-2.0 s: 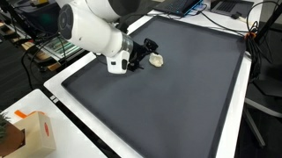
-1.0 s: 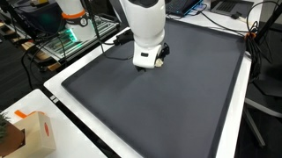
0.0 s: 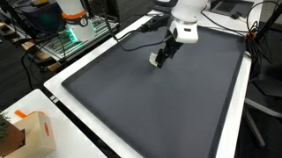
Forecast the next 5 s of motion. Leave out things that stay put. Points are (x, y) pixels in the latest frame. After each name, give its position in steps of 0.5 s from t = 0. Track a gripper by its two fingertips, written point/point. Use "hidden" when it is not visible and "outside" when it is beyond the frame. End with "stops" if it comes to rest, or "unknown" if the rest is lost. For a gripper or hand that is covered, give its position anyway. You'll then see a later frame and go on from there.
gripper: (159, 67)/(169, 59) (166, 63)/(172, 56) (172, 61)/(175, 56) (173, 58)/(175, 55) (172, 53)/(174, 53) (166, 49)/(168, 50) (163, 47)/(165, 48) (159, 47)/(163, 47) (158, 46)/(162, 44) (160, 42)/(166, 36) (162, 36)/(170, 26)

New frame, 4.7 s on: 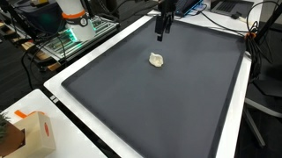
gripper: (160, 41)/(167, 33) (163, 33)/(172, 23) (166, 24)/(176, 13) (167, 24)/(177, 12) (161, 35)/(177, 26) (152, 44)/(171, 40) (146, 45)/(164, 47) (145, 48)/(162, 52) (147, 53)/(164, 56) (151, 57)/(161, 59) (156, 58)/(159, 59)

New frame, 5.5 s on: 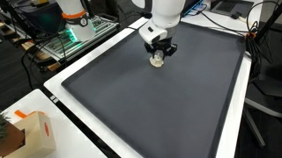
gripper: (154, 58)/(162, 59) (150, 55)/(167, 58) (151, 54)/(168, 56) (148, 47)/(167, 44) (139, 45)/(158, 35) (132, 53)/(149, 43) (129, 59)/(144, 50) (128, 62)/(143, 55) (131, 63)/(146, 57) (136, 64)/(153, 61) (142, 63)/(159, 64)

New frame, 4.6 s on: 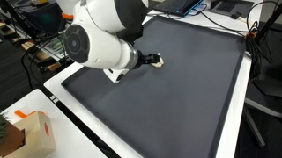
gripper: (138, 64)/(155, 62) (142, 63)/(160, 65) (144, 63)/(162, 66) (147, 61)/(164, 64) (152, 58)/(168, 61) (157, 55)/(170, 59) (158, 53)/(169, 58) (157, 50)/(167, 55) (156, 47)/(164, 51) (153, 47)/(159, 49) (153, 46)/(157, 47)

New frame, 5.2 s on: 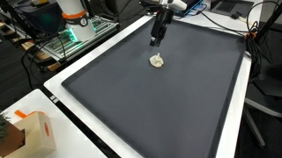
gripper: (153, 46)/(157, 47) (153, 47)/(157, 46) (152, 49)/(155, 44) (151, 49)/(154, 42) (154, 47)/(158, 39) (159, 41)/(163, 31) (162, 33)/(166, 24) (164, 32)/(167, 23) (162, 41)/(165, 30) (156, 54)/(161, 43) (154, 59)/(160, 48)

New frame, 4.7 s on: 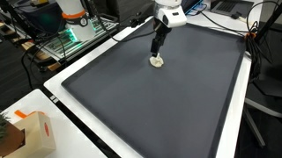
gripper: (155, 57)/(160, 46) (154, 60)/(160, 50) (153, 62)/(158, 53) (155, 60)/(156, 58) (155, 59)/(156, 58) (155, 59)/(156, 58) (154, 62)/(157, 56) (153, 62)/(158, 52) (153, 53)/(157, 44) (152, 31)/(155, 24) (152, 19)/(156, 13)

